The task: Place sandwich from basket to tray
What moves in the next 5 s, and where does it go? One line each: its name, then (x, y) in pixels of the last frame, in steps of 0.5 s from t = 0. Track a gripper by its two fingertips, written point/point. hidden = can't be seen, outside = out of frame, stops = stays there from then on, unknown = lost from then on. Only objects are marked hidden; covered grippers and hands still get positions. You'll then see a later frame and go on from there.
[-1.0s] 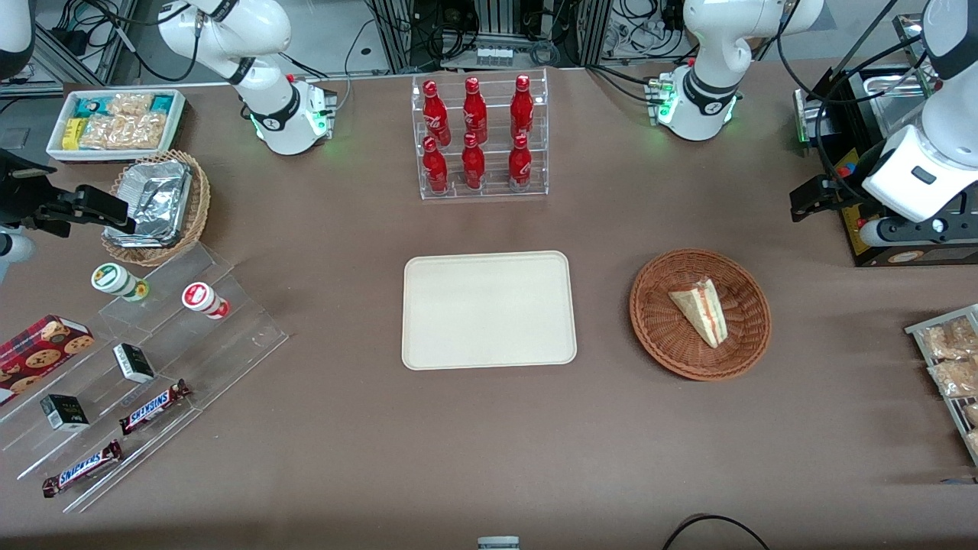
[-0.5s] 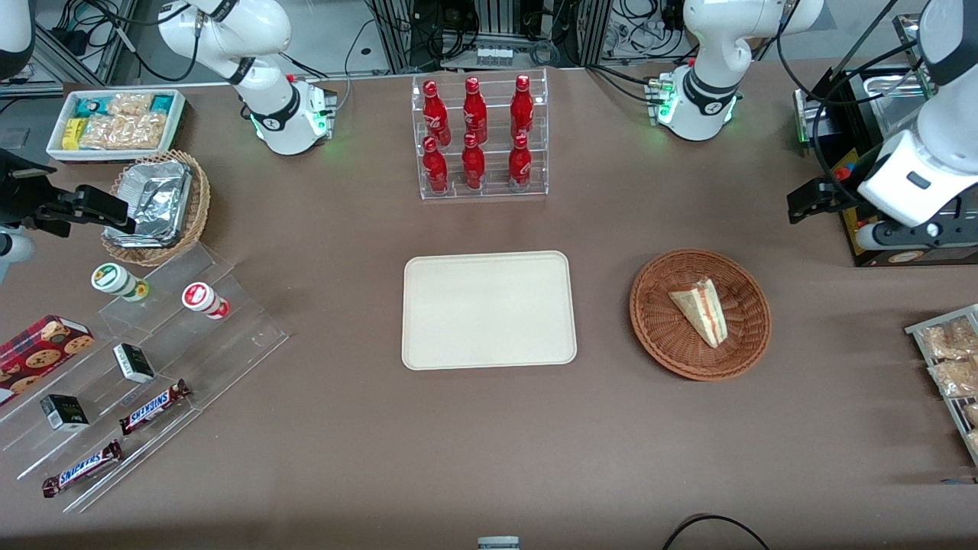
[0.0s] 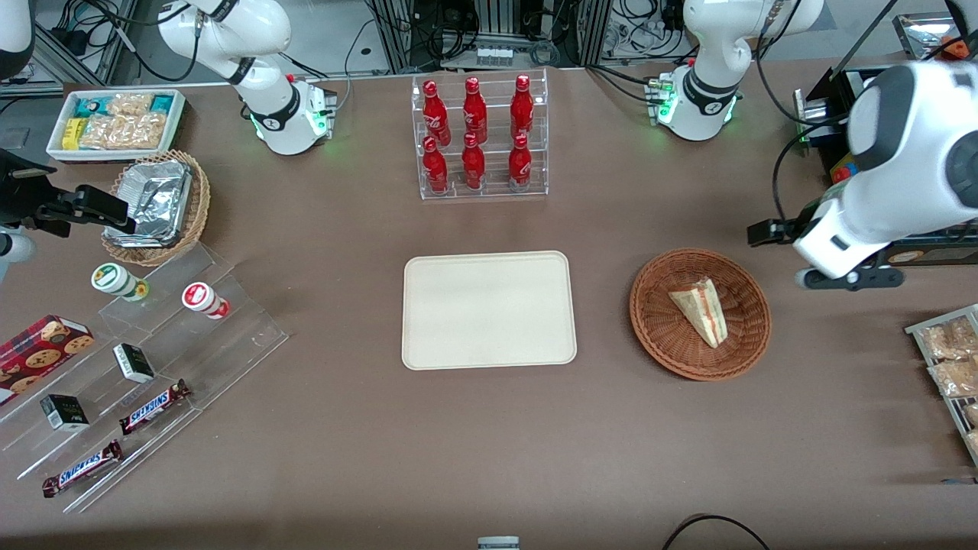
triangular sandwich: (700, 310) (700, 310) (700, 310) (700, 310) (700, 310) (700, 310) (703, 312) (658, 313) (592, 313) (528, 313) (492, 310)
gripper: (755, 241)/(809, 239) (723, 263)/(771, 261) (699, 289)/(740, 274) (682, 307)/(714, 283) (684, 306)/(715, 281) (681, 304)/(711, 281) (690, 299)/(700, 291) (686, 289)/(692, 286) (591, 285)/(598, 284) (524, 289)/(531, 288) (487, 286)/(494, 285)

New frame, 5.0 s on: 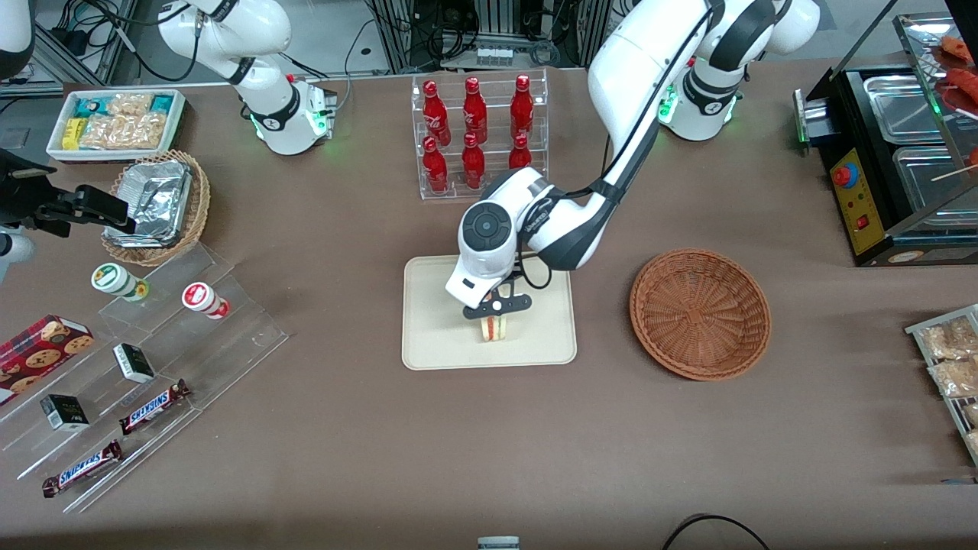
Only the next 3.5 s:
gripper: (488, 286)/(495, 285) (485, 284)/(491, 282) (475, 289)/(497, 284) (465, 286)/(509, 276) (515, 284)/(563, 273) (609, 289)/(660, 288) (707, 254)/(761, 259) (797, 223)/(859, 229)

